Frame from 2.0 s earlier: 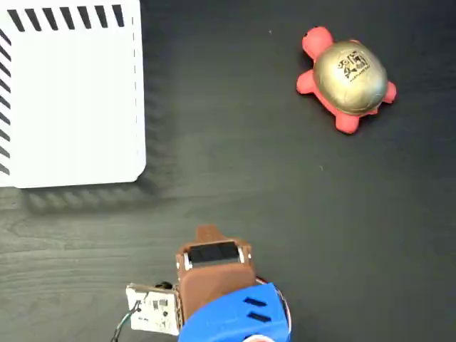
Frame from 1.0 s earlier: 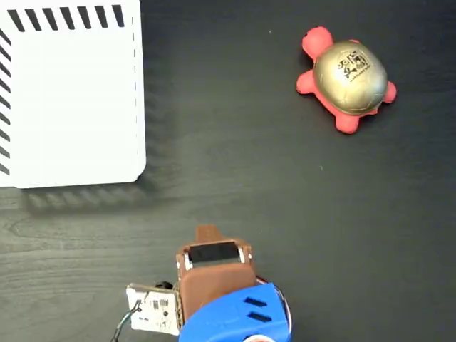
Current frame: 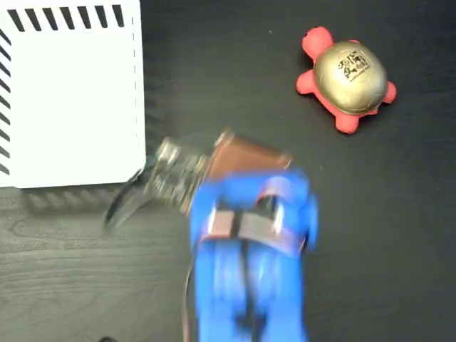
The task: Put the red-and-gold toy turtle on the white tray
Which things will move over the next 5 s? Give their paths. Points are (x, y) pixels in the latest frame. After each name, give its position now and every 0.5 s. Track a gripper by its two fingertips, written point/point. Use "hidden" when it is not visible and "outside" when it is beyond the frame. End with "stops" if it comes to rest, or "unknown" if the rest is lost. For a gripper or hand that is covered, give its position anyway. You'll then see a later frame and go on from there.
red-and-gold toy turtle: (347, 79) (347, 79) (347, 79) (347, 79) (347, 79) (347, 79) (347, 79) (347, 79) (346, 78) (347, 74) (286, 47)
robot gripper: (244, 187)/(247, 178) (309, 121)/(320, 104) (331, 96)/(356, 50) (340, 102)/(372, 47) (334, 103)/(366, 48) (334, 105)/(366, 50) (335, 105)/(364, 53) (336, 102)/(361, 57) (338, 99)/(361, 59) (339, 95)/(362, 55) (282, 70)/(297, 27)

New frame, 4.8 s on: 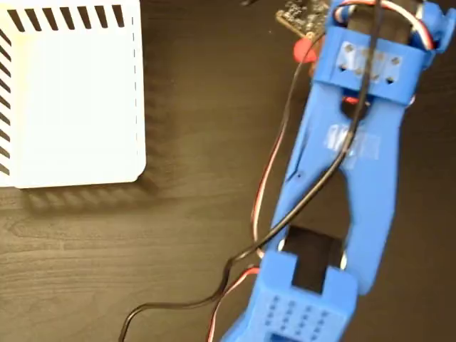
red-and-gold toy turtle: (351, 49) (193, 46) (76, 73) (67, 79) (62, 79) (62, 77) (67, 77) (77, 78) (82, 78) stops
robot gripper: (341, 71)/(364, 30) (195, 69)/(198, 25) (81, 95)/(72, 52) (73, 101)/(61, 57) (69, 101)/(56, 58) (68, 104)/(49, 49) (61, 98)/(37, 38) (51, 82)/(24, 27) (98, 70)/(78, 29) (177, 75)/(171, 53) (189, 132)/(185, 115)

